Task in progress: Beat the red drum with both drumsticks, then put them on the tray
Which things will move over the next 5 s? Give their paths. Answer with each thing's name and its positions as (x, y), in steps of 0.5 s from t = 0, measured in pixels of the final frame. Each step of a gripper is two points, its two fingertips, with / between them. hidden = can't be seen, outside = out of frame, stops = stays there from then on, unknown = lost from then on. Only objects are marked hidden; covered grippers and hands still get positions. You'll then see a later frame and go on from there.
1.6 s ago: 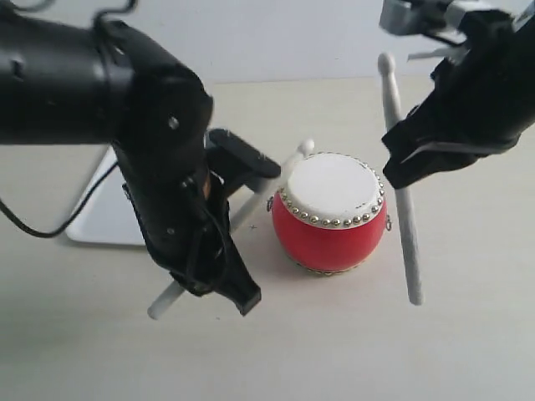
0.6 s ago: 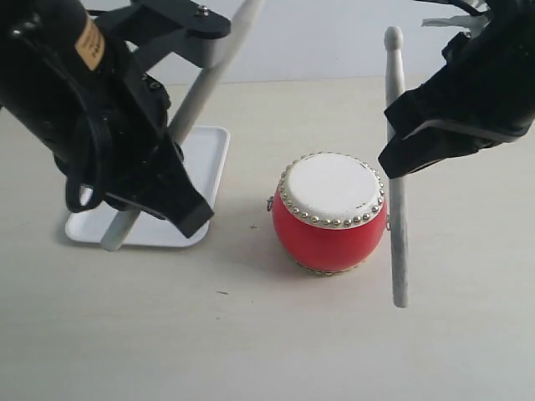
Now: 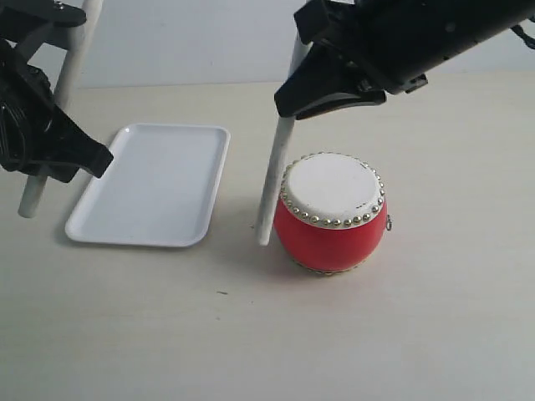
white drumstick: (64, 95) (95, 102) (130, 115) (139, 134) (142, 152) (128, 160) (123, 176) (124, 183) stops
white drumstick: (287, 117) (283, 88) (279, 70) (276, 67) (272, 64) (269, 63) (268, 64) (262, 65) (240, 89) (224, 110) (215, 106)
robot's left gripper: (60, 169)/(75, 175) (81, 165)/(94, 170) (129, 166)/(140, 168) (127, 205)/(138, 207) (136, 204)/(146, 206) (121, 206)/(132, 207) (105, 212)/(138, 217) (95, 158)/(135, 166) (97, 141)/(137, 153) (175, 114)/(200, 129) (178, 126)/(192, 140)
robot's right gripper: (275, 109)/(288, 112) (248, 84)/(260, 87) (271, 96)/(278, 87) (263, 77)/(270, 69) (259, 74)/(267, 66) (256, 71)/(264, 63) (256, 70)/(264, 63) (253, 72)/(262, 66) (217, 107)/(224, 102) (216, 120)/(221, 116) (201, 103)/(206, 100)

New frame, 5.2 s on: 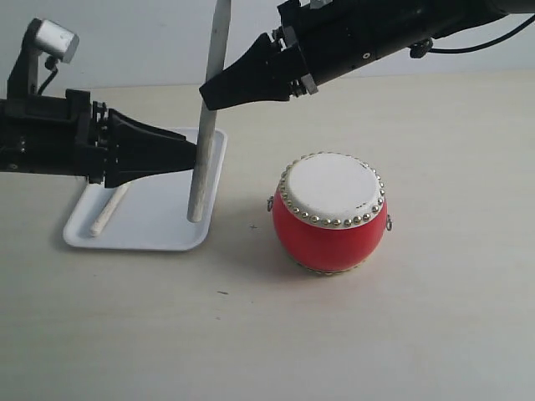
white drumstick: (210, 103) (184, 114) (173, 106) (170, 116) (171, 137) (169, 162) (168, 176) (166, 179) (166, 182) (173, 185) (175, 185)
robot's left gripper: (189, 146)/(200, 157) (201, 167)/(203, 172) (198, 157)/(201, 158) (147, 140)/(157, 140) (152, 168)/(165, 170) (162, 188)/(175, 190) (161, 203)/(173, 205) (157, 208)/(169, 210) (157, 208)/(169, 210) (144, 205)/(184, 211) (150, 183)/(154, 184)
robot's right gripper: (200, 101)/(205, 99) (172, 113)/(177, 110) (176, 111)/(193, 92) (265, 61)/(291, 51) (274, 58)/(304, 49) (279, 67)/(309, 56) (279, 67)/(309, 56) stops

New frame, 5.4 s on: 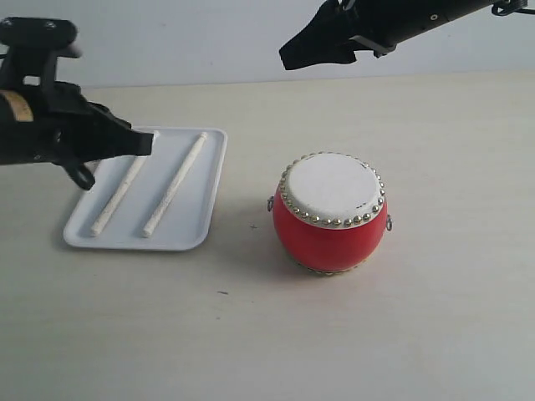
robot's left gripper: (129, 136)/(130, 136) (79, 123)/(79, 123) (79, 123)/(79, 123) (56, 105)/(56, 105) outside outside outside outside outside outside outside
robot's right gripper: (279, 63)/(307, 54) (281, 51)/(311, 43) (281, 49)/(312, 41) stops

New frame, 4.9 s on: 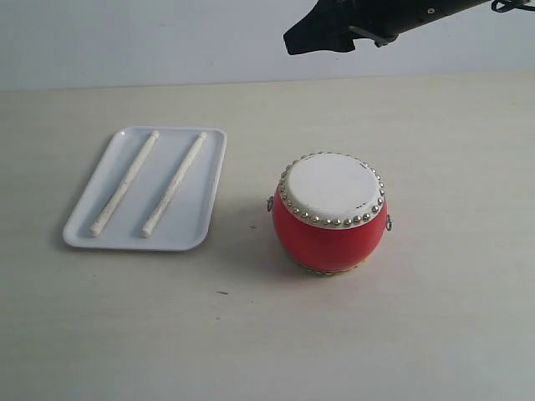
robot's right gripper: (283, 47)/(314, 39) (284, 46)/(316, 37) (303, 31)/(339, 22) outside outside outside outside outside outside stops

